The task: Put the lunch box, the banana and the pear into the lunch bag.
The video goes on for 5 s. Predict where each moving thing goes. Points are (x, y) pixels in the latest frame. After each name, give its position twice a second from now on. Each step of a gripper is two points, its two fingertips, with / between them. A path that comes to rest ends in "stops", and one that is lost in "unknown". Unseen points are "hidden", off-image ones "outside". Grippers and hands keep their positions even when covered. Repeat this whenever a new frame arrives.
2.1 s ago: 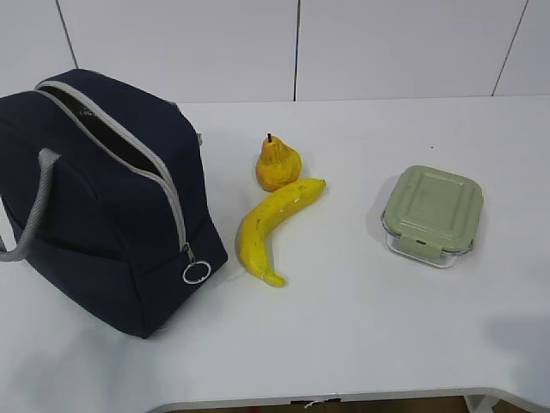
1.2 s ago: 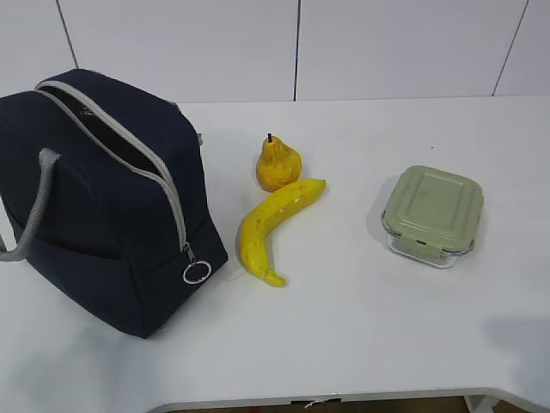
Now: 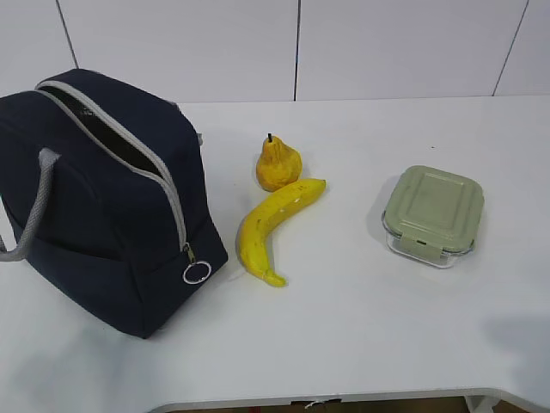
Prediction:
robot's right gripper: outside outside outside outside outside (488, 177)/(531, 192) (478, 142)/(508, 168) (486, 150)/(509, 178) (488, 146)/(501, 179) (496, 185)/(506, 217) (489, 195)/(499, 229)

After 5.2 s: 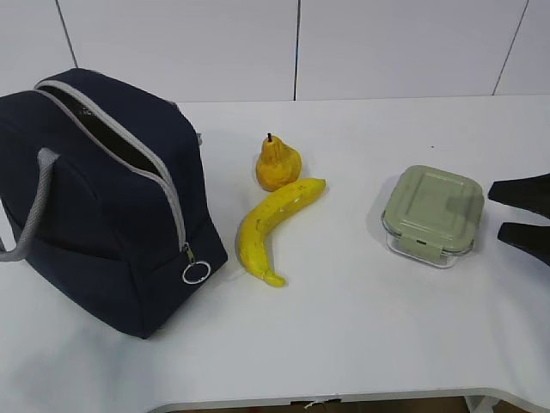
glass lunch box with green lid: (432, 216) (432, 216) (432, 216) (432, 216) (432, 216) (430, 216) (423, 214) (420, 213) (418, 211) (416, 210) (414, 209)
robot's right gripper: (488, 193)/(499, 228) (483, 195)/(493, 228) (480, 198)/(489, 230) (478, 199)/(487, 230) (466, 199)/(477, 229) (451, 203)/(461, 233) (446, 205)/(454, 232) (447, 207)/(453, 228) (447, 207)/(453, 226) (447, 206)/(452, 225) (448, 204)/(451, 220)

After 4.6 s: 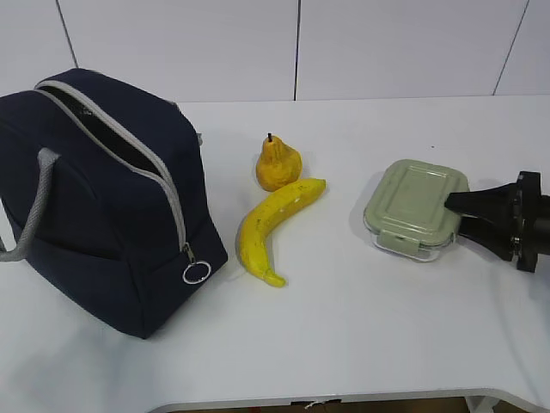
glass lunch box with green lid: (416, 210) (413, 208) (413, 208) (414, 209) (415, 210) (419, 210) (423, 209) (424, 203) (428, 188) (418, 155) (400, 107)
robot's right gripper: (447, 205)/(452, 223) (447, 204)/(451, 220) (448, 204)/(451, 219) (448, 204)/(451, 220) (449, 204)/(452, 220) (452, 200)/(456, 217) (457, 196)/(461, 213) (457, 191)/(461, 209) (463, 171)/(467, 190) (451, 136)/(455, 155) (433, 90)/(436, 110)

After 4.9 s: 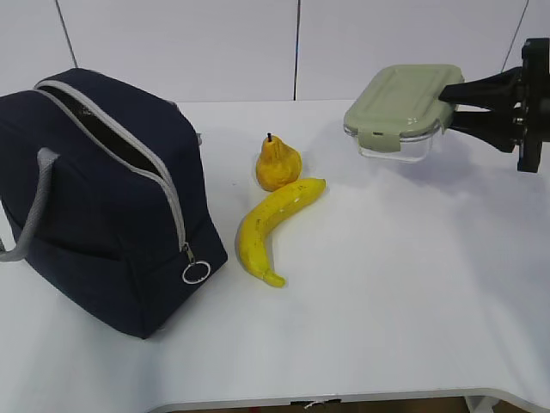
glass lunch box with green lid: (403, 112) (384, 82) (361, 56) (338, 36) (310, 32) (256, 29) (184, 44) (140, 57) (141, 77) (131, 124) (125, 171)
navy lunch bag: (108, 201) (108, 201) (108, 201) (108, 201) (109, 201) (110, 200) (111, 200) (113, 200) (117, 202) (121, 205) (123, 206)
robot's left gripper: outside outside outside outside/(30, 111) (23, 159)/(48, 110) (36, 141)/(43, 128) (42, 134)/(42, 134) (44, 131)/(44, 130) (51, 135)/(51, 135) (58, 140)/(58, 140) (60, 142)/(60, 142)
robot's right gripper: (436, 94)/(439, 115) (419, 63)/(422, 84) (397, 33)/(399, 55) (378, 5)/(381, 28) (352, 8)/(356, 31) outside (219, 4)/(231, 25) (171, 17)/(190, 30) (168, 53)/(188, 54) (138, 118)/(156, 108) (137, 190)/(153, 175)

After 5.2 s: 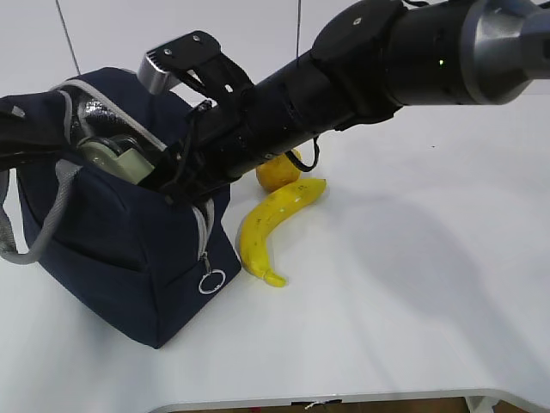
glass lunch box with green lid: (127, 188) (129, 214) (129, 220) (129, 223) (131, 224) hidden hidden hidden hidden hidden hidden
robot's right gripper: (139, 196)/(153, 180) (139, 228)/(150, 211) (139, 232)/(150, 215) (132, 230)/(148, 207) (119, 185)/(136, 160) (156, 152)/(172, 124) (230, 138)/(252, 114) (266, 118)/(304, 119) (281, 113)/(318, 121) (303, 98)/(358, 117) (271, 144)/(318, 168)

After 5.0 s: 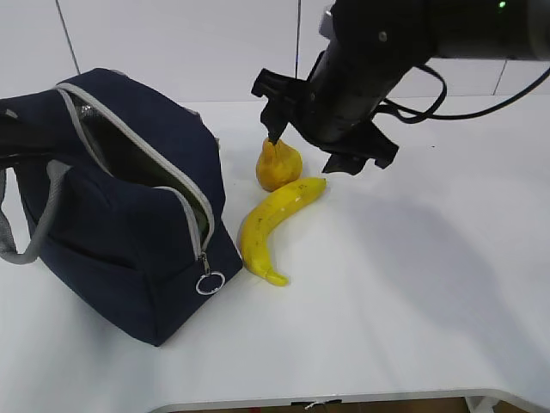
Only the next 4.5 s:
robot's right gripper: (274, 141)/(322, 164) (264, 168)/(309, 190) (255, 180)/(297, 201) (251, 189)/(293, 210) (247, 196)/(288, 216) (245, 202)/(286, 222) (244, 204)/(284, 223) (247, 209)/(282, 225) (252, 211)/(276, 223) (258, 213)/(280, 223)

